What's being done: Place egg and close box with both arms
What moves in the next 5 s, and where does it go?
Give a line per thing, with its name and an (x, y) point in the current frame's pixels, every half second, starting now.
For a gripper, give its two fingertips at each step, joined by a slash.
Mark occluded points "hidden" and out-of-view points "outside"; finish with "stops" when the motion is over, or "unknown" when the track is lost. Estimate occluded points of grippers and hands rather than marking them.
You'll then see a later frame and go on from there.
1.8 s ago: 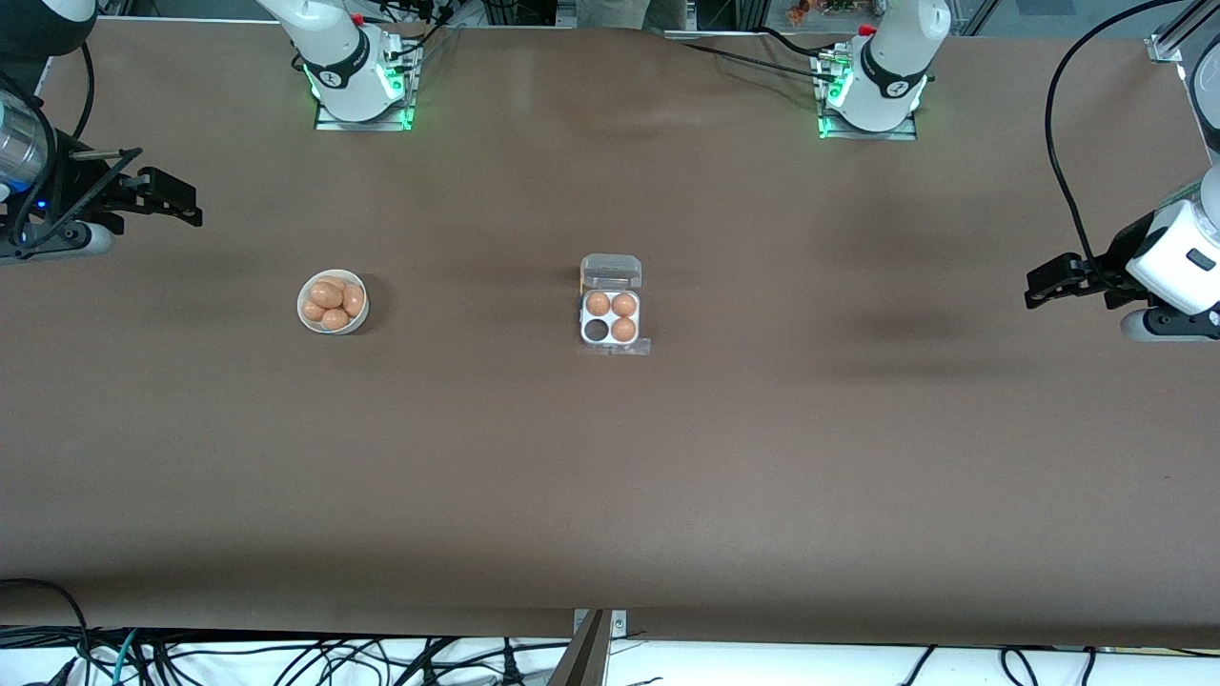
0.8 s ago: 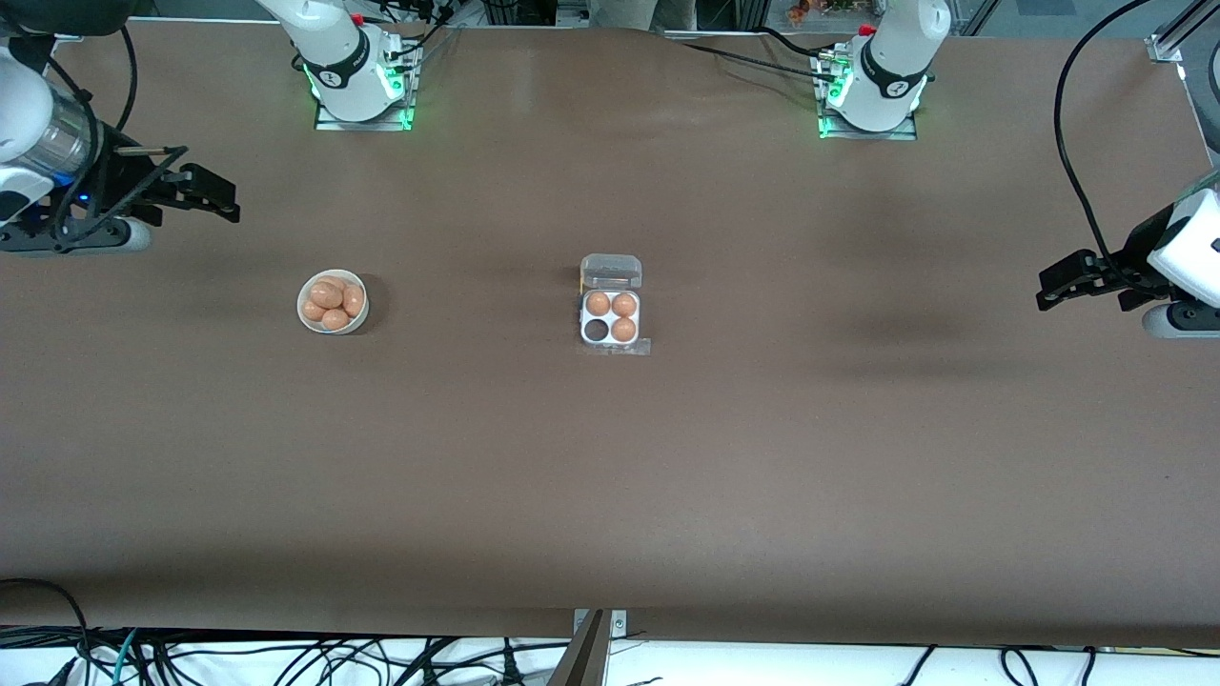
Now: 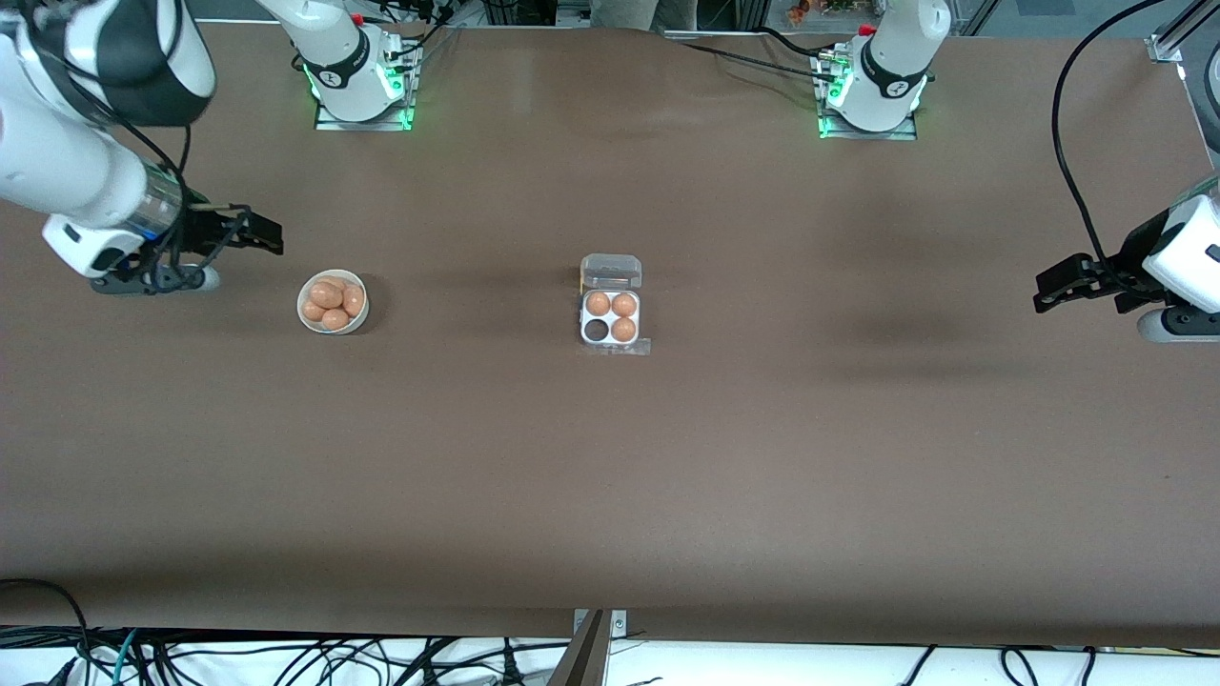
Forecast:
brown egg: (326, 295) (326, 295) (326, 295) (326, 295) (326, 296) (322, 296) (302, 289) (277, 279) (250, 268) (331, 285) (496, 322)
robot's right gripper: (216, 252)/(277, 248) (261, 282)/(315, 278) (284, 295)/(334, 291) (299, 298)/(347, 294) (305, 298)/(344, 295) (313, 299)/(338, 297) (309, 299)/(335, 297) (264, 280)/(294, 277) (190, 257)/(225, 254) (319, 279)/(353, 280) (482, 319)/(513, 322)

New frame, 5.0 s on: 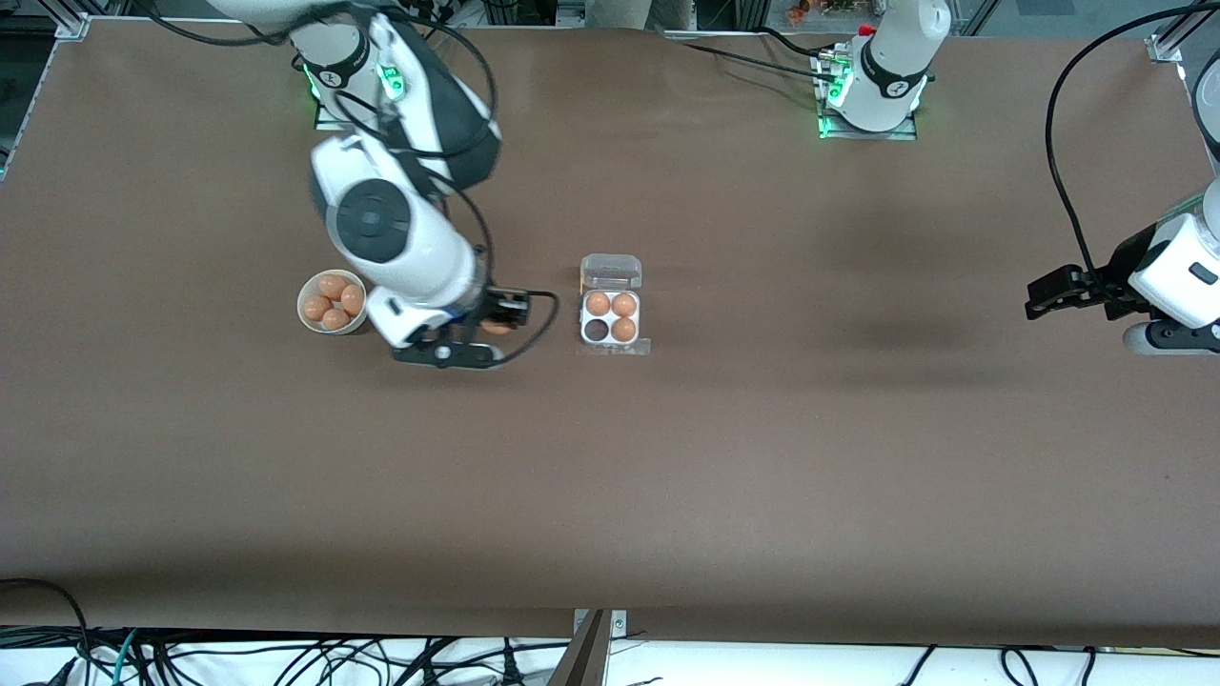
brown egg: (496, 322) (579, 331) (597, 330) stops
robot's left gripper: (1031, 312)/(1105, 311) (1031, 312)/(1105, 311) (1032, 312)/(1105, 311) (1031, 312)/(1105, 311) (1031, 312)/(1105, 311) (979, 305)/(1046, 310) (826, 271)/(865, 273) (699, 212)/(703, 212) (646, 219)/(650, 218) (625, 245)/(628, 245) (627, 283)/(633, 282)
robot's right gripper: (482, 319)/(513, 322) (558, 327)/(586, 330) (579, 332)/(605, 335) (578, 331)/(605, 335) (569, 325)/(617, 333) (545, 327)/(596, 335) (404, 315)/(465, 321) (215, 282)/(280, 285) (121, 268)/(190, 269) (117, 263)/(187, 263) (135, 265)/(203, 261)

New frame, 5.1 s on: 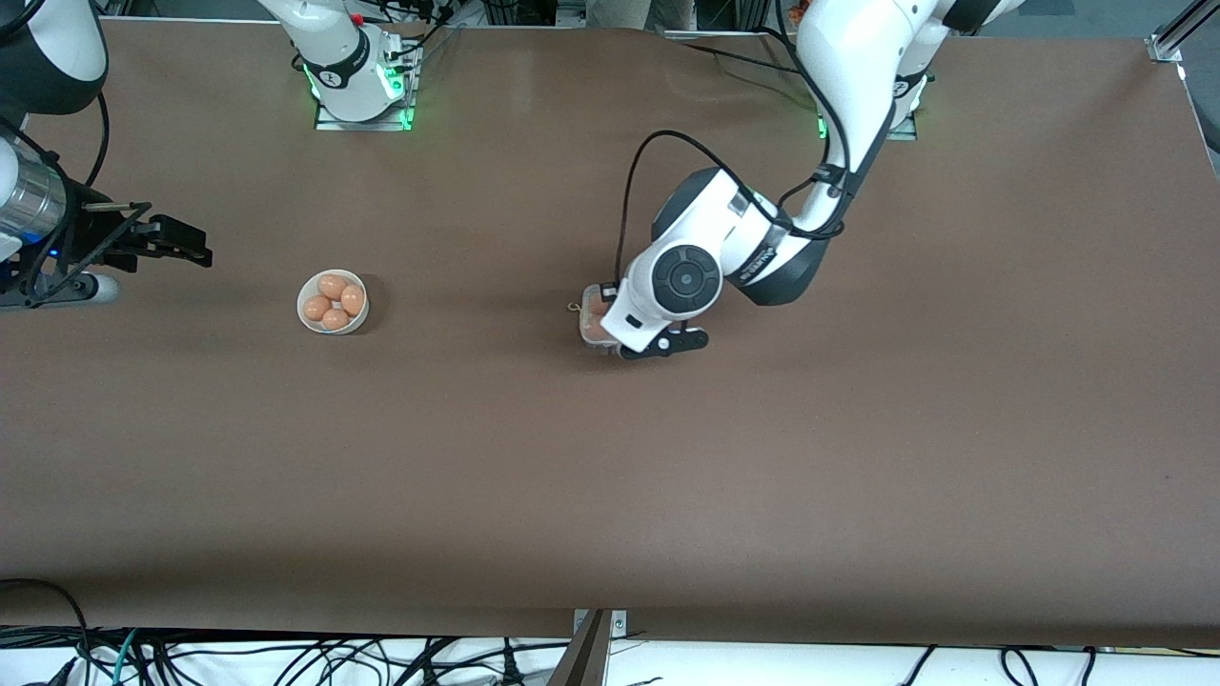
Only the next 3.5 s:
robot's left gripper: (631, 288)/(640, 286) (748, 352)/(793, 342) (881, 395)/(948, 386) (993, 368)/(1069, 371) (1030, 275)/(1109, 277) (1007, 245)/(1080, 249) (1013, 252)/(1087, 255) (1017, 257)/(1093, 260)

